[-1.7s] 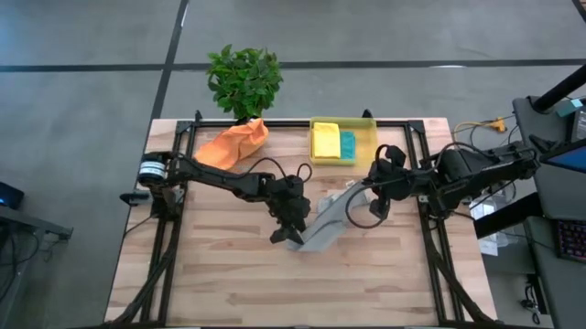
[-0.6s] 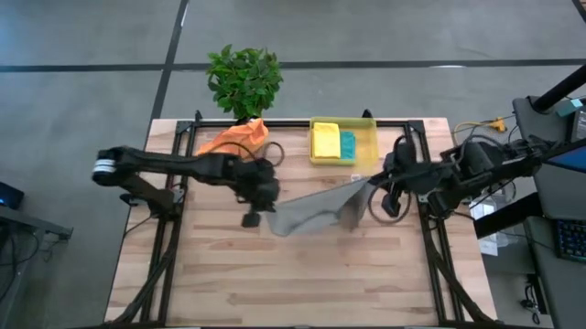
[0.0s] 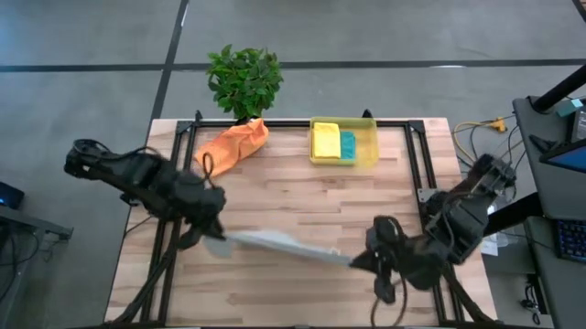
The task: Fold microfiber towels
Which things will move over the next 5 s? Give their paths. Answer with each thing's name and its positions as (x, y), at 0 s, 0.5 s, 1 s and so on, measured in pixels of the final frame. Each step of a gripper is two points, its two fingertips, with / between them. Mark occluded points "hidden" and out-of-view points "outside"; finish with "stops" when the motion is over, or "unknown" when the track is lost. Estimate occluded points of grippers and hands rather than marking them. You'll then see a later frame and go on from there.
grey microfiber towel: (275, 246) (291, 261) (305, 271) (306, 253) (307, 241) (308, 230) stops
robot's left gripper: (225, 240)/(225, 240) (243, 251)/(243, 251) (262, 232)/(262, 232) (269, 203)/(269, 203) (271, 191)/(271, 191) (272, 170)/(275, 176) (259, 204)/(260, 212) (235, 241)/(235, 248) (249, 241)/(249, 244) (256, 262)/(256, 263) (264, 271)/(264, 272)
robot's right gripper: (353, 266)/(353, 266) (362, 263)/(362, 263) (363, 243)/(363, 243) (361, 213)/(361, 213) (361, 196)/(361, 196) (357, 186)/(361, 184) (329, 223)/(331, 218) (297, 261)/(299, 256) (290, 248)/(290, 247) (298, 233)/(298, 233) (301, 223)/(301, 223)

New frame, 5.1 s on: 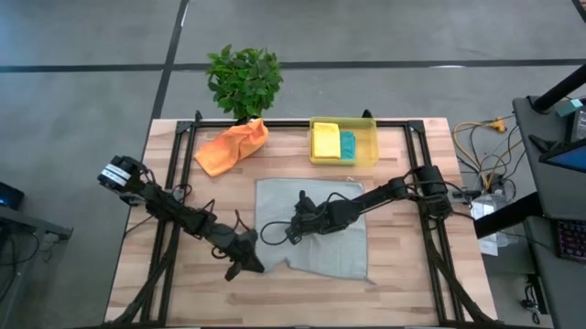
robot's left gripper: (263, 272)/(263, 272) (264, 273)/(264, 273) (262, 262)/(262, 262) (255, 263)/(255, 263) (242, 276)/(242, 276) (246, 280)/(246, 280) (250, 271)/(250, 272) (248, 269)/(242, 280) (247, 267)/(243, 275) (245, 271)/(244, 272) (245, 271)/(244, 272)
robot's right gripper: (301, 222)/(301, 222) (297, 228)/(297, 228) (309, 266)/(309, 266) (323, 270)/(323, 270) (342, 293)/(342, 293) (353, 297)/(353, 297) (356, 295)/(356, 295) (360, 291)/(360, 291) (360, 292)/(360, 292) (360, 292)/(360, 291) (364, 287)/(362, 275)

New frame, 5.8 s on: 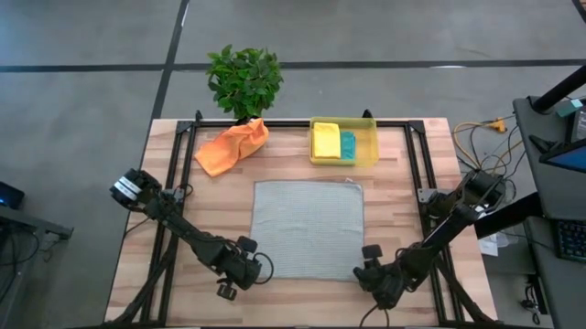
grey microfiber towel: (308, 230) (308, 231) (310, 248) (309, 262) (309, 256) (309, 250) (309, 246) (309, 243) (309, 241) stops
robot's left gripper: (245, 271)/(244, 272) (245, 272)/(245, 272) (242, 286)/(242, 286) (245, 303)/(245, 303) (247, 276)/(247, 276) (256, 247)/(256, 247) (254, 234)/(254, 234) (256, 221)/(256, 221) (259, 213)/(259, 213) (257, 213)/(257, 213) (258, 198)/(259, 204)
robot's right gripper: (363, 283)/(361, 274) (362, 280)/(362, 280) (370, 307)/(370, 307) (367, 311)/(367, 311) (368, 282)/(368, 282) (366, 257)/(366, 257) (368, 244)/(368, 244) (370, 236)/(370, 236) (369, 229)/(369, 228) (371, 224)/(371, 223) (366, 225)/(370, 219)

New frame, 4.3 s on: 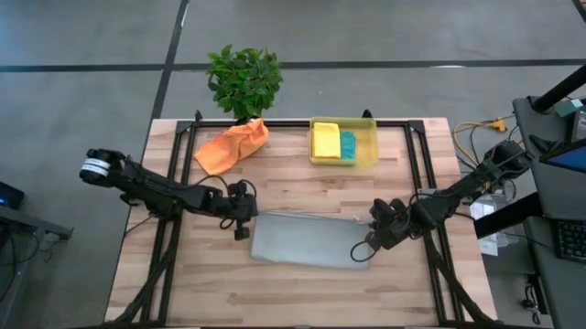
robot's left gripper: (258, 214)/(258, 214) (258, 203)/(258, 206) (262, 212)/(263, 219) (270, 219)/(270, 219) (261, 239)/(261, 239) (263, 261)/(263, 261) (276, 278)/(276, 278) (287, 279)/(287, 279) (282, 270)/(282, 270) (268, 285)/(268, 286) (275, 286)/(268, 294)
robot's right gripper: (370, 225)/(370, 225) (369, 224)/(373, 221) (352, 232)/(355, 226) (346, 242)/(346, 242) (342, 229)/(342, 229) (334, 208)/(334, 208) (321, 201)/(321, 201) (299, 199)/(299, 199) (306, 198)/(306, 198) (334, 262)/(334, 262) (338, 267)/(338, 267)

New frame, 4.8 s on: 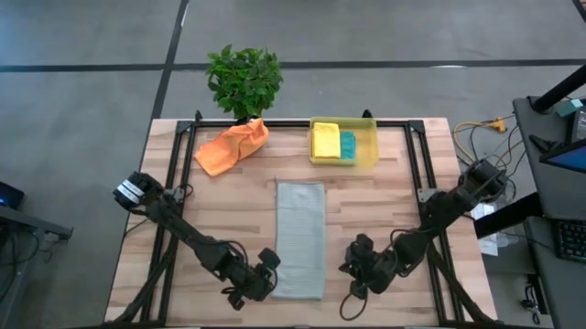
grey microfiber towel: (299, 239) (298, 241) (298, 243) (298, 243) (298, 243) (298, 243) (299, 244) (300, 244) (307, 260) stops
robot's left gripper: (272, 285)/(268, 291) (276, 287)/(268, 295) (268, 290)/(268, 291) (268, 289)/(268, 289) (270, 288)/(270, 288) (270, 287)/(270, 287) (271, 287)/(271, 287) (270, 290)/(270, 290) (268, 300)/(268, 300) (279, 292)/(279, 292) (294, 283)/(294, 285)
robot's right gripper: (339, 269)/(339, 269) (338, 266)/(338, 266) (336, 268)/(336, 267) (333, 284)/(332, 279) (325, 300)/(320, 290) (323, 305)/(318, 298) (325, 301)/(322, 297) (325, 301)/(324, 301) (330, 308)/(329, 307) (324, 296)/(324, 296) (323, 282)/(323, 282)

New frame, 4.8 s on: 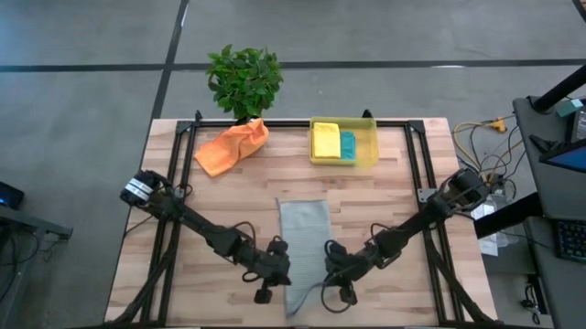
grey microfiber towel: (307, 256) (307, 255) (307, 254) (307, 253) (307, 252) (307, 250) (307, 246) (307, 239) (307, 233) (306, 229) (306, 228)
robot's left gripper: (290, 285)/(290, 285) (294, 288)/(293, 294) (291, 292)/(290, 300) (292, 291)/(291, 299) (290, 294)/(290, 301) (290, 298)/(290, 299) (286, 273)/(286, 273) (288, 243)/(288, 243) (289, 223)/(289, 223) (288, 211)/(288, 211) (286, 205)/(286, 205)
robot's right gripper: (323, 285)/(323, 285) (322, 281)/(322, 281) (321, 279)/(321, 278) (320, 275)/(320, 275) (319, 271)/(319, 271) (320, 269)/(320, 269) (329, 262)/(329, 262) (330, 243)/(330, 243) (328, 223)/(328, 223) (326, 210)/(326, 209) (326, 206)/(326, 206)

